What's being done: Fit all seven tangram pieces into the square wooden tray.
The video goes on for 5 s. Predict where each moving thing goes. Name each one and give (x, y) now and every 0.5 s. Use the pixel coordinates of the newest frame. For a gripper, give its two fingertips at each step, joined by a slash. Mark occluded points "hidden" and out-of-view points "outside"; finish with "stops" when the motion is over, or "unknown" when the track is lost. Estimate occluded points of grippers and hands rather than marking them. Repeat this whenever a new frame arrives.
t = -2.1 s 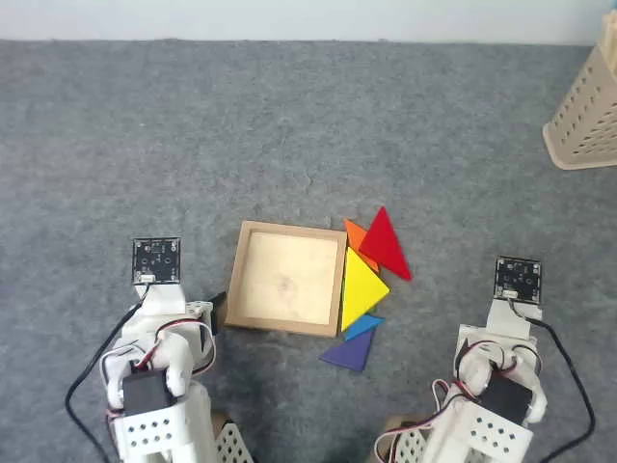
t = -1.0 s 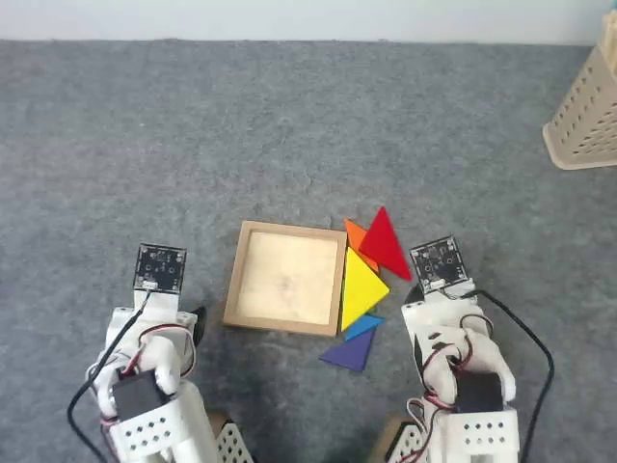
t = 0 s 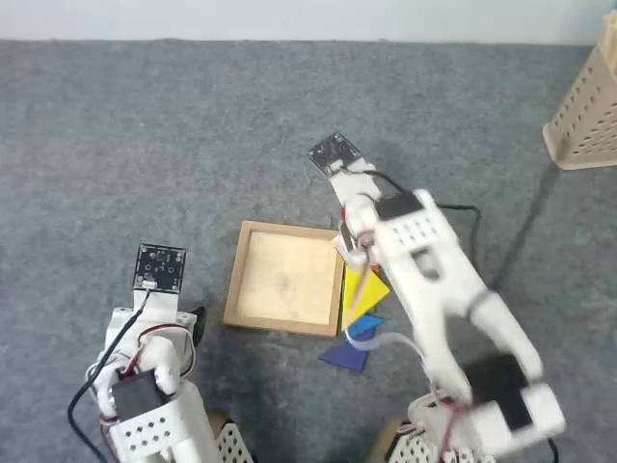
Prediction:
red triangle: hidden hidden (388, 240) (391, 238) (393, 235) (391, 233) (392, 231) (394, 220) (352, 230) (316, 244) (305, 247)
yellow triangle: (361, 289) (368, 283) (375, 277) (388, 284) (398, 293) stops
right gripper: (357, 231)/(373, 223) (362, 237)/(378, 229) (366, 242)/(384, 235) (371, 244)/(389, 238) (369, 239)/(391, 235) (363, 234)/(389, 230) (373, 229)/(393, 226) (382, 215)/(395, 212) (335, 230)/(345, 223) (298, 248)/(306, 237) (293, 252)/(300, 239)

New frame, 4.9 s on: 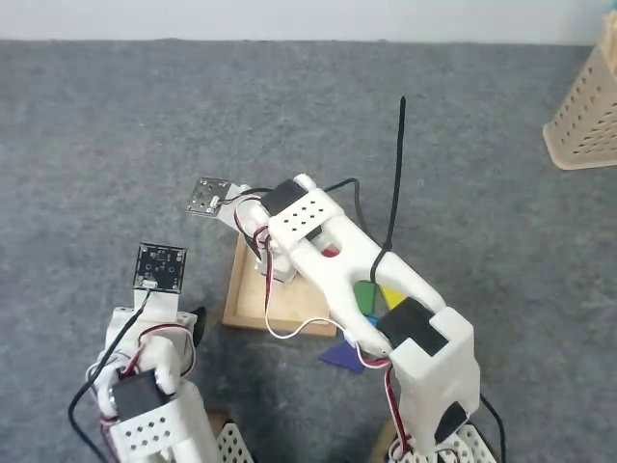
red triangle: (307, 246) (300, 249) (297, 249) (297, 249) (296, 249) (295, 248) (293, 248) (293, 248) (292, 248) (294, 248) (299, 248)
right gripper: (292, 253)/(298, 240) (295, 249)/(307, 235) (318, 254)/(330, 242) (316, 256)/(328, 245) (317, 256)/(329, 244) (322, 251)/(334, 241) (327, 246)/(339, 237) (325, 256)/(337, 247) (323, 266)/(336, 258) (329, 265)/(342, 258) (343, 260)/(357, 253)

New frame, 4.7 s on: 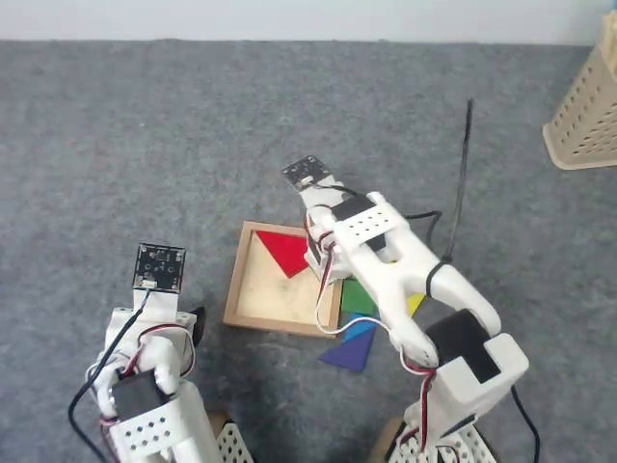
red triangle: (294, 248) (302, 248) (310, 248) stops
yellow triangle: (404, 290) (409, 293) (414, 295) (417, 296) (420, 296) (422, 297) (428, 294) (434, 291) (439, 285) (441, 272) (441, 269)
square wooden tray: (286, 279) (297, 278) (308, 277) stops
green square: (358, 296) (370, 295) (381, 293) stops
small blue triangle: (361, 324) (370, 323) (379, 321) stops
small tan triangle: hidden hidden (398, 267) hidden hidden hidden hidden hidden (412, 259) stops
right gripper: (332, 265)/(345, 258) (350, 256)/(364, 250) (369, 248)/(384, 242) (384, 258)/(399, 253) (398, 272)/(414, 268) (413, 287)/(428, 284) (419, 288)/(436, 285) (425, 289)/(445, 286) (429, 287)/(451, 285) (425, 273)/(455, 272) (424, 265)/(460, 268)

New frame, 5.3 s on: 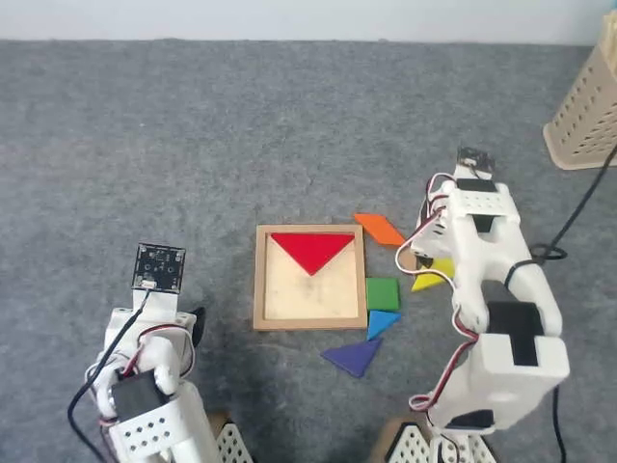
yellow triangle: (441, 267) (442, 264) (441, 259) (437, 253) (432, 246) (419, 244) (372, 256) (332, 266) (319, 271) (311, 278) (297, 281)
right gripper: (423, 265)/(460, 269) (423, 258)/(460, 263) (423, 253)/(456, 257) (423, 249)/(448, 251) (423, 244)/(440, 246) (413, 242)/(424, 243) (366, 253)/(377, 251) (326, 262)/(336, 258) (312, 266)/(322, 262) (304, 273)/(314, 269) (290, 275)/(301, 272)

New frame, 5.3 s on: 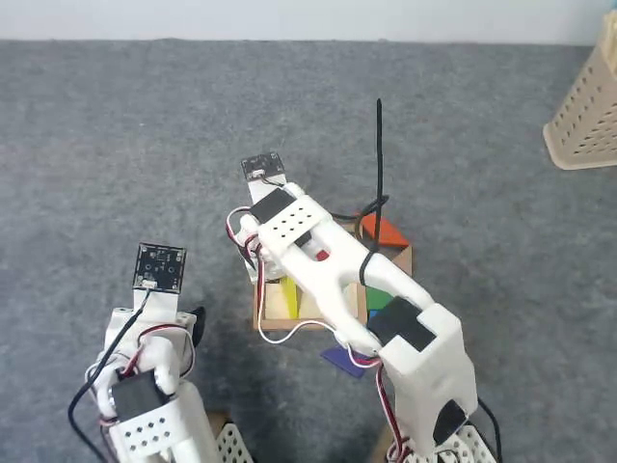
yellow triangle: (288, 284) (302, 278) (296, 282) (291, 278) (287, 275) (283, 271) (289, 272) (297, 275) (295, 276) (291, 275) (286, 272)
right gripper: (281, 277)/(293, 274) (289, 272)/(303, 268) (283, 274)/(295, 270) (276, 268)/(291, 264) (274, 262)/(290, 259) (274, 256)/(290, 255) (278, 256)/(295, 255) (284, 250)/(300, 246) (299, 248)/(312, 241) (314, 269)/(326, 261) (308, 268)/(321, 260)

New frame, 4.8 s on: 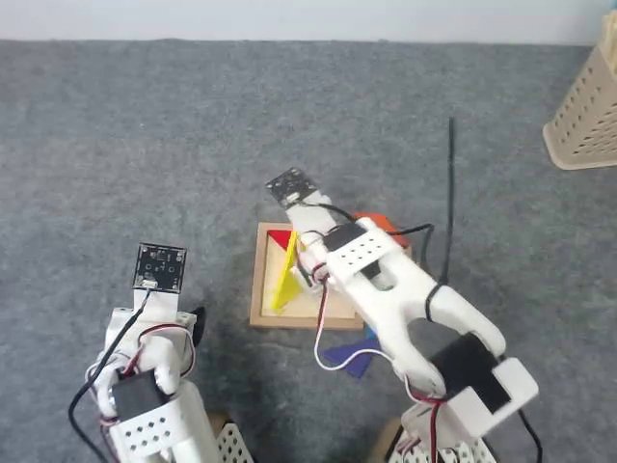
yellow triangle: (289, 275) (281, 267) (281, 268) (276, 269) stops
orange parallelogram: (382, 230) hidden (382, 230) (382, 230) hidden hidden hidden hidden hidden hidden (387, 208)
right gripper: (308, 275)/(321, 267) (308, 258)/(321, 250) (294, 249)/(307, 242) (286, 248)/(299, 241) (318, 239)/(331, 232) (362, 229)/(377, 222) (369, 225)/(384, 217) (376, 222)/(392, 212) (382, 219)/(397, 208) (387, 216)/(400, 206) (388, 216)/(399, 207)

